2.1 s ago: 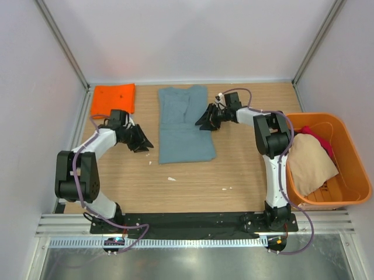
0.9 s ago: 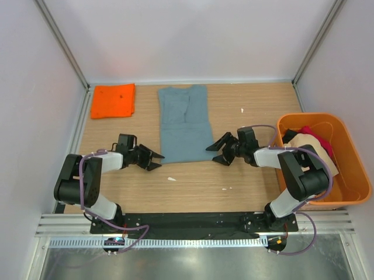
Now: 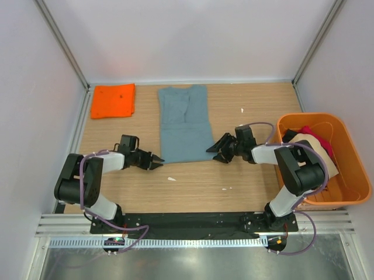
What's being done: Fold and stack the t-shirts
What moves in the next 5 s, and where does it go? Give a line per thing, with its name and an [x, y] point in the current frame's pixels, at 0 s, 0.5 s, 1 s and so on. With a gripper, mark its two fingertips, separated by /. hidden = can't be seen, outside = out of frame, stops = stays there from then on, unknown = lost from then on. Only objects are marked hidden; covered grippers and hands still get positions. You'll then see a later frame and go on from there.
blue-grey t-shirt: [185, 125] [184, 129] [186, 143] [188, 152] [188, 141] [187, 130] [191, 122] [193, 120] [193, 120] [188, 129] [183, 140]
robot's left gripper: [162, 164]/[163, 161] [160, 163]/[160, 163] [154, 184]/[154, 184] [152, 188]/[152, 188] [157, 152]/[157, 152] [166, 110]/[166, 110] [176, 96]/[176, 96] [174, 94]/[182, 89] [161, 100]/[171, 97] [167, 129]/[169, 128] [150, 147]/[159, 143]
robot's right gripper: [207, 151]/[212, 157] [208, 157]/[208, 157] [209, 180]/[209, 180] [208, 191]/[208, 191] [207, 158]/[207, 158] [206, 127]/[206, 127] [212, 114]/[212, 114] [223, 96]/[228, 105] [212, 120]/[221, 130] [203, 129]/[213, 137] [206, 154]/[219, 160]

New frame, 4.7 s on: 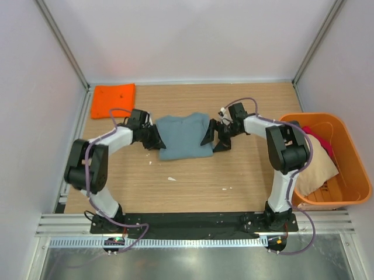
robot's left gripper: [163, 148]/[165, 147] [148, 141]/[152, 139] [152, 133]/[156, 130] [153, 134]/[157, 131] [151, 134]/[156, 130] [154, 135]/[158, 132] [156, 130]/[156, 130] [153, 125]/[153, 125] [154, 125]/[155, 124] [150, 122]/[156, 117] [162, 147]/[166, 143]
robot's right gripper: [201, 145]/[213, 151] [205, 134]/[210, 136] [198, 126]/[202, 129] [195, 121]/[198, 124] [194, 121]/[198, 125] [194, 122]/[196, 124] [198, 124]/[198, 124] [205, 122]/[205, 122] [199, 117]/[200, 117] [207, 111]/[216, 117] [203, 136]/[208, 139]

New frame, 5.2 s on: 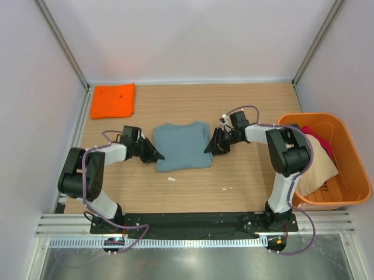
blue-grey t-shirt: [183, 146] [181, 154] [179, 161] [179, 161] [178, 161] [177, 162] [178, 161] [175, 156] [178, 151] [182, 145] [189, 137]
robot's left gripper: [163, 158]/[163, 158] [150, 162]/[157, 157] [147, 152]/[152, 149] [148, 150]/[153, 147] [152, 146]/[152, 146] [148, 141]/[148, 141] [148, 147]/[148, 147] [148, 135]/[148, 135] [151, 124]/[151, 124] [159, 122]/[159, 122] [163, 112]/[165, 111]
robot's right gripper: [205, 152]/[208, 154] [204, 148]/[215, 151] [200, 140]/[207, 142] [194, 141]/[202, 142] [196, 142]/[196, 142] [197, 142]/[197, 142] [201, 144]/[201, 144] [199, 138]/[199, 138] [205, 132]/[205, 132] [205, 124]/[205, 124] [211, 119]/[213, 121]

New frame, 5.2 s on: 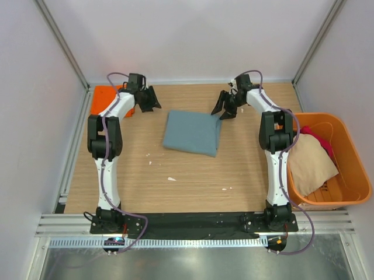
robot's left gripper: [154, 110]/[161, 107] [166, 110]/[166, 110] [171, 136]/[171, 136] [175, 131]/[176, 131] [177, 149]/[177, 149] [174, 146]/[174, 146] [170, 154]/[170, 154] [156, 142]/[162, 140] [125, 141]/[132, 135] [110, 156]/[118, 143] [115, 158]/[124, 144]
robot's right gripper: [212, 114]/[220, 119] [211, 112]/[214, 113] [197, 143]/[197, 143] [199, 133]/[201, 135] [196, 123]/[198, 125] [201, 119]/[203, 122] [202, 123]/[204, 126] [211, 119]/[220, 122] [175, 147]/[187, 134] [176, 157]/[181, 144] [178, 149]/[178, 148]

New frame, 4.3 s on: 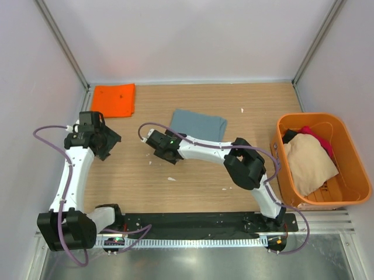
blue-grey t-shirt: [197, 133] [198, 132] [198, 133] [198, 137] [196, 135] [187, 126] [169, 111] [141, 104] [129, 97] [125, 93] [121, 96]
robot's left gripper: [111, 153]/[119, 141] [110, 158]/[119, 143] [135, 151]/[142, 136] [164, 139]/[170, 122] [176, 143]/[181, 127] [179, 126]/[180, 126] [163, 92]/[164, 92] [135, 88]/[135, 88] [126, 76]/[127, 77] [121, 73]/[121, 73] [120, 78]/[121, 79]
robot's right gripper: [176, 155]/[183, 142] [175, 152]/[177, 148] [181, 144]/[182, 143] [187, 142]/[188, 142] [189, 140]/[189, 140] [194, 141]/[205, 131] [209, 147]/[223, 139] [212, 150]/[227, 142] [210, 154]/[224, 147] [207, 153]/[222, 146] [205, 151]/[219, 144]

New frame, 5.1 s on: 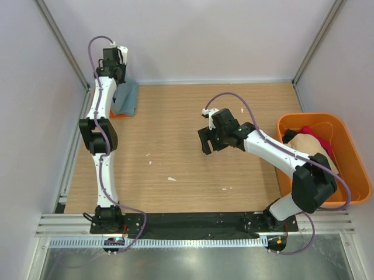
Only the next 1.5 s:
blue-grey t-shirt: [120, 97] [112, 98] stops
robot's left gripper: [119, 79]/[119, 79] [86, 76]/[104, 77] [114, 79]/[133, 78] [161, 164]/[174, 155]
robot's right gripper: [204, 150]/[218, 144] [202, 146]/[216, 141] [205, 146]/[220, 144] [215, 164]/[230, 171]

